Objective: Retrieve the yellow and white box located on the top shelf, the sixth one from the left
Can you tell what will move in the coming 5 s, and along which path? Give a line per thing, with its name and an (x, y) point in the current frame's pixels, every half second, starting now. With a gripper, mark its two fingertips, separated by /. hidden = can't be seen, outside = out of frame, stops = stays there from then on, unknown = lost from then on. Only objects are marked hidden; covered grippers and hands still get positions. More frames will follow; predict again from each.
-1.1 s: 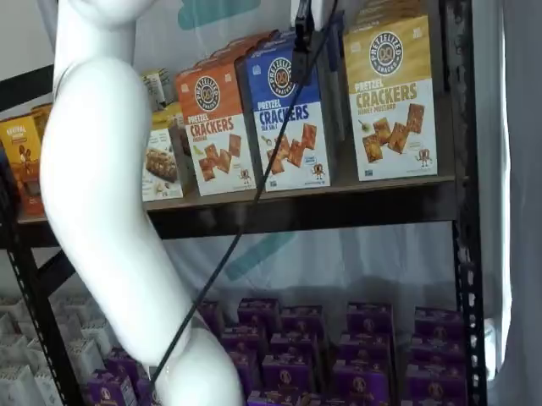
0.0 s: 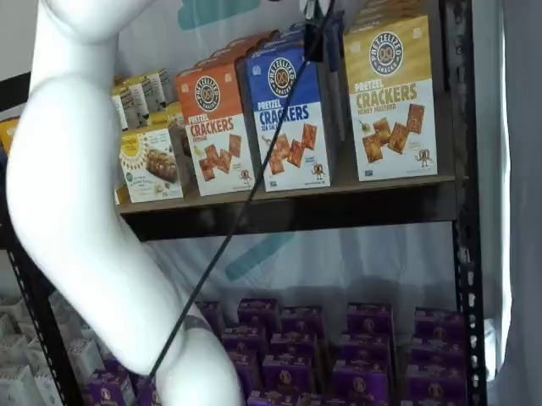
yellow and white pretzel crackers box: (392, 101) (392, 101) (392, 101) (392, 102) (391, 102) (391, 103) (391, 103) (392, 102) (390, 103) (376, 108) (362, 113)
gripper: (317, 57)/(327, 16) (356, 49)/(359, 6) (369, 56)/(370, 19) (370, 59)/(372, 30) (368, 60)/(370, 36) (366, 63)/(368, 42) (366, 63)/(368, 45) (367, 60)/(369, 41) (368, 57)/(370, 40) (358, 52)/(360, 33) (344, 59)/(347, 39)

